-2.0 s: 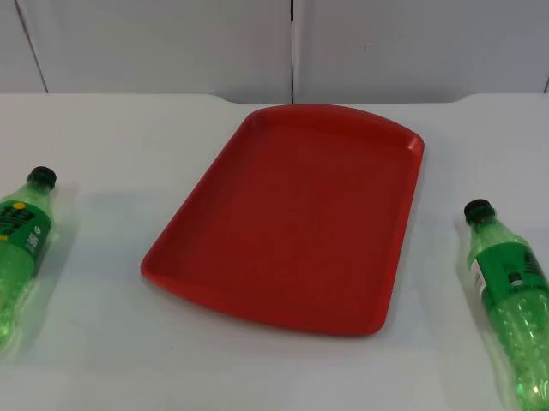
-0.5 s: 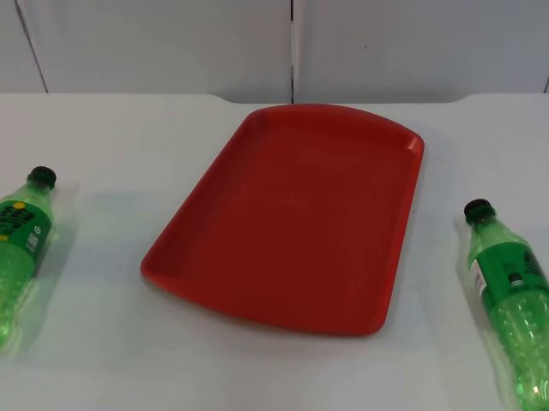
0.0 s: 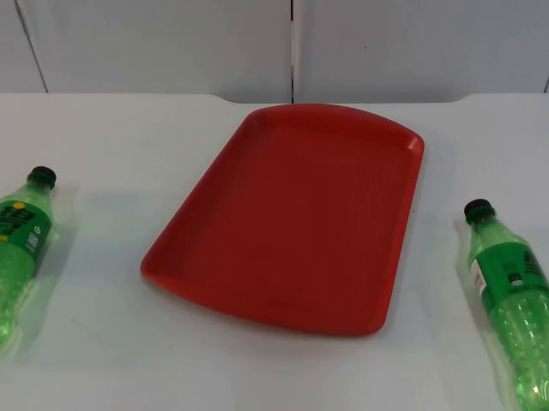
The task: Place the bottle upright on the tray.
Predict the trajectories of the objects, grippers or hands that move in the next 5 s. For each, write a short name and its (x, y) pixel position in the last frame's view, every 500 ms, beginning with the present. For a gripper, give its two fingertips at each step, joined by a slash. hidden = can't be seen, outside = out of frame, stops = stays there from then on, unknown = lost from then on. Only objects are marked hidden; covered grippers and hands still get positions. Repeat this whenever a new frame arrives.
green soda bottle: (15, 259) (15, 259) (15, 259) (15, 259) (15, 259) (15, 259) (15, 259) (9, 259) (6, 260) (5, 237) (9, 110)
robot's left gripper: outside outside outside outside/(29, 117) outside/(26, 185) outside/(48, 221) outside/(59, 241) outside/(58, 243) (0, 246)/(44, 245) outside/(37, 231) outside/(5, 33)

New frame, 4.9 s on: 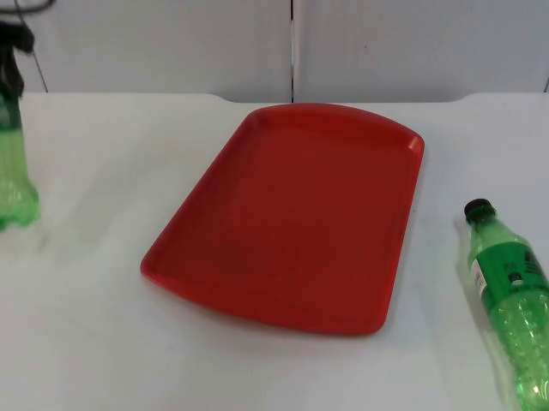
green soda bottle: (3, 130) (37, 32) (140, 6) (212, 29) (256, 85) (258, 90) (260, 95) (263, 100) (268, 100) (268, 100) (264, 99)
robot's left gripper: outside/(8, 74) outside outside outside (244, 52)/(284, 67) (248, 66)/(288, 79) (249, 69)/(292, 83) (250, 93)/(306, 113) (254, 104)/(308, 127) (228, 97)/(281, 120) (215, 136)/(266, 157)

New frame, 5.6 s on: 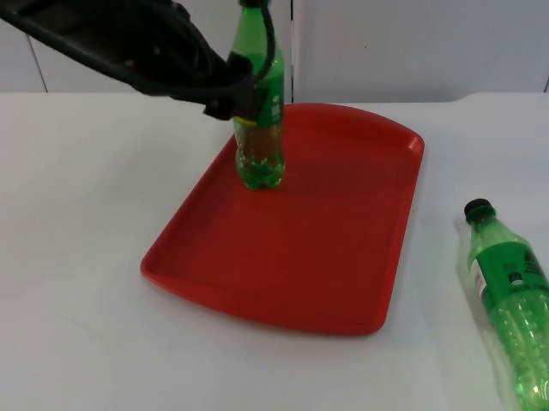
robot's left gripper: (184, 82)/(244, 104) outside/(224, 14) outside outside outside stops

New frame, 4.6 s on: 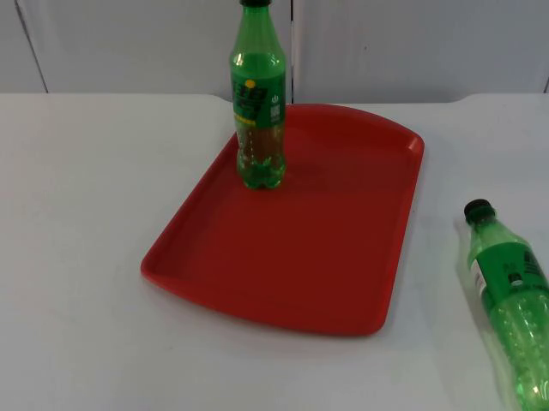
robot's right gripper: outside outside outside outside outside outside outside outside (509, 241)/outside (470, 240)/outside (456, 257)/(541, 267)

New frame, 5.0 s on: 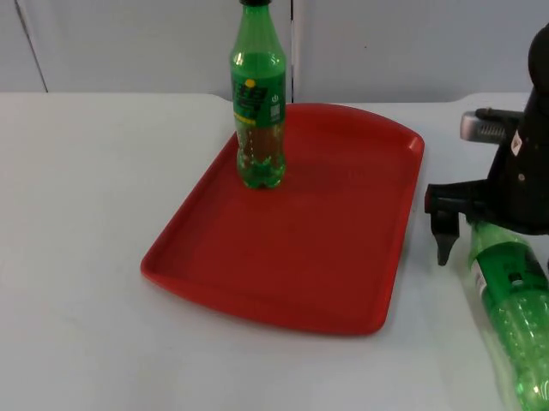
green soda bottle: (518, 308) (518, 308) (516, 308) (514, 265) (511, 158) (509, 50) (433, 4) (347, 22) (266, 98) (250, 145) (247, 157)
robot's right gripper: (456, 257)/(541, 267) (451, 276)/(533, 283) (456, 273)/(521, 278) (466, 277)/(515, 280) (460, 215)/(509, 218) outside outside outside (215, 59)/(249, 42) (202, 118)/(231, 100) (204, 131)/(233, 113)

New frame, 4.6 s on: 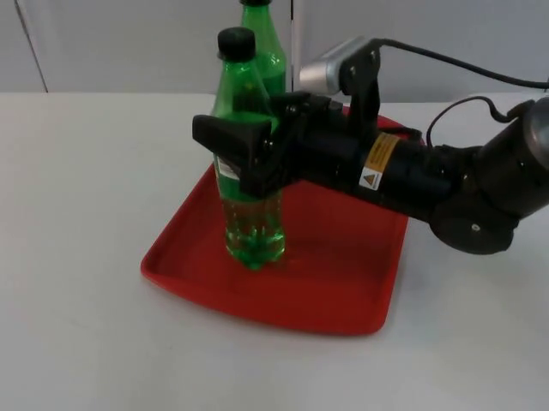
robot's right gripper: (202, 125)/(232, 107) (204, 133)/(233, 115) (203, 137)/(232, 118) (200, 149)/(236, 125) (197, 151)/(239, 124) (198, 166)/(247, 138) (211, 179)/(260, 150) (275, 211)/(328, 179) (372, 208)/(437, 178) (529, 136)/outside (540, 217)/outside

